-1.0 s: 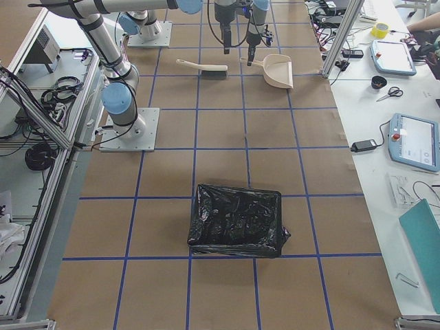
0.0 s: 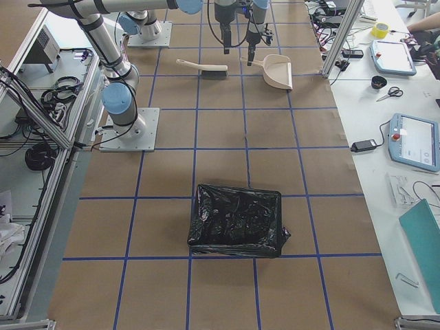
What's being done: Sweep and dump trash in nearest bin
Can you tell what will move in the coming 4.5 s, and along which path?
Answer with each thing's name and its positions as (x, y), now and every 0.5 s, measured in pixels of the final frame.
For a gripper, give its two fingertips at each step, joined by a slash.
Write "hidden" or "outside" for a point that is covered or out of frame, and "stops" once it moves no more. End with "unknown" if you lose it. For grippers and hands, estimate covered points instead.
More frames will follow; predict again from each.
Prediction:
robot's left gripper: (249, 60)/(249, 67) (251, 53)/(251, 62) (254, 42)/(253, 52) (255, 25)/(256, 36) (253, 3)/(256, 13) outside outside stops

